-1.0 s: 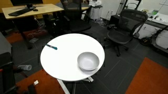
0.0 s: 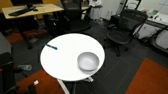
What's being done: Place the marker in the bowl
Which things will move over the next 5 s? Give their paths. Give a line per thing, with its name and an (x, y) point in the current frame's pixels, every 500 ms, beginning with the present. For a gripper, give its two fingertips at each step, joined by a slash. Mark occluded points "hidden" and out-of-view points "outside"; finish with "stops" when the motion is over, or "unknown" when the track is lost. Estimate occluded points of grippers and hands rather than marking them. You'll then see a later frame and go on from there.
teal marker: (52, 47) (52, 47) (52, 47) (52, 47) (52, 47) (52, 47) (52, 47) (52, 47) (53, 45) (55, 42) (57, 39)
gripper: outside (16, 30)/(17, 24) (31, 34)/(34, 27) (40, 36)/(44, 29) (47, 40)/(52, 34) (47, 43)/(52, 38) (47, 46)/(52, 41) (48, 48)/(53, 43) (50, 47)/(52, 45) (51, 47)/(52, 46) (56, 40)/(57, 39)

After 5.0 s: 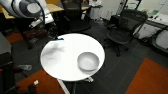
teal marker: (57, 39) (64, 36) (70, 35) (76, 41) (82, 48) (86, 53) (88, 56) (88, 59) (88, 62) (88, 64) (88, 64)
gripper: (56, 40)/(57, 39) (62, 34)/(63, 33) (69, 35)/(70, 34) (73, 42)/(74, 40) (81, 49)/(82, 47) (85, 54)/(86, 52) (87, 56)/(88, 54) (87, 59)/(90, 54) (87, 56)/(92, 47) (82, 44)/(85, 35) (70, 31)/(71, 22)

